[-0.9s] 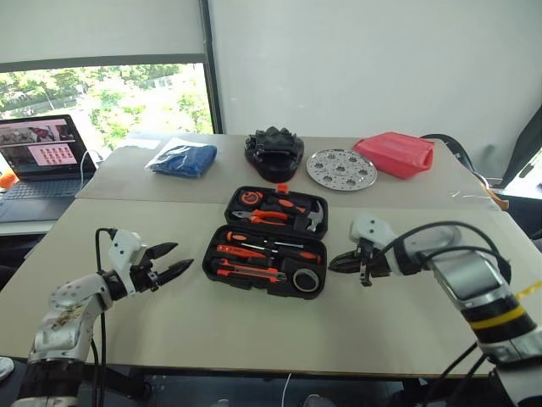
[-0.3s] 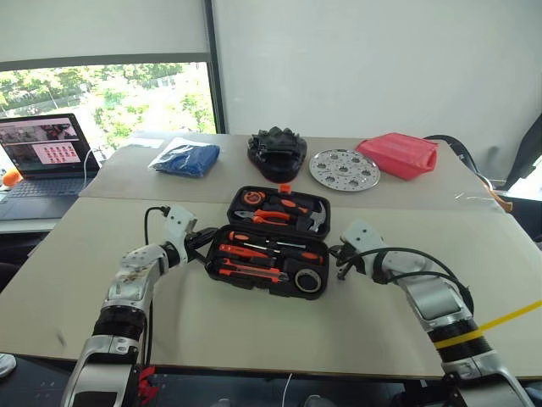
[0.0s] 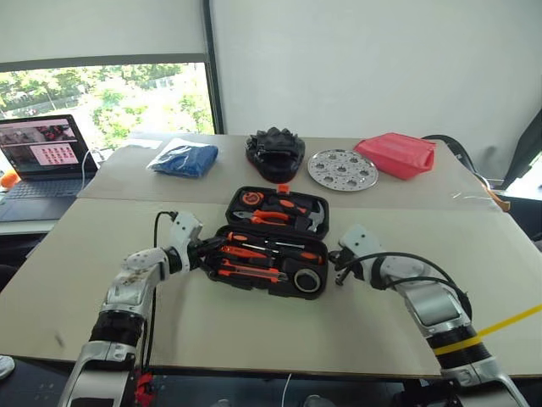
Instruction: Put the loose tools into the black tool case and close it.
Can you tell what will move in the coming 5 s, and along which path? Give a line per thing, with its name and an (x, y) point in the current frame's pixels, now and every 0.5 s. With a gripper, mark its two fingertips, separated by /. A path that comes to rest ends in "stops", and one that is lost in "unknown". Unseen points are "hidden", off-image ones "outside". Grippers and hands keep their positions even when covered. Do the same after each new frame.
black tool case with orange latch: (271, 243) (271, 243) (271, 243) (277, 252) (284, 260) (283, 265) (281, 266) (281, 266) (281, 266) (277, 263) (277, 262)
left gripper: (226, 238)/(215, 271) (229, 245)/(224, 252) (212, 231)/(209, 235) (216, 257)/(214, 260) (221, 282)/(220, 285) (211, 291)/(210, 294) (216, 254)/(215, 259) (232, 228)/(232, 234) (240, 235)/(239, 240) (228, 232)/(227, 238) (218, 235)/(218, 241)
right gripper: (328, 254)/(329, 258) (329, 267)/(330, 270) (331, 260)/(332, 265) (341, 272)/(342, 277) (351, 284)/(352, 289) (352, 299)/(353, 303) (337, 262)/(337, 267) (328, 240)/(329, 245) (326, 239)/(327, 244) (328, 236)/(329, 241) (335, 240)/(335, 246)

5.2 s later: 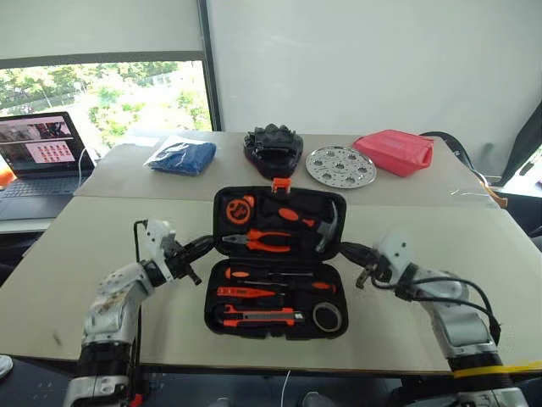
black tool case with orange latch: (278, 263) (288, 294) (283, 309) (281, 315) (283, 309) (274, 276) (272, 270) (272, 270) (270, 270) (263, 271) (263, 271)
left gripper: (215, 237)/(215, 244) (213, 265)/(222, 277) (204, 264)/(209, 306) (185, 282)/(190, 304) (210, 310)/(209, 315) (212, 293)/(211, 296) (236, 259)/(235, 263) (279, 247)/(277, 250) (277, 248)/(275, 251) (270, 249)/(268, 253) (266, 250)/(263, 254)
right gripper: (339, 244)/(339, 249) (354, 265)/(344, 276) (358, 266)/(357, 306) (369, 316)/(368, 327) (349, 292)/(350, 297) (331, 250)/(332, 254) (338, 291)/(339, 294) (309, 306)/(309, 309) (292, 300)/(292, 303) (282, 298)/(282, 301) (279, 298)/(279, 301)

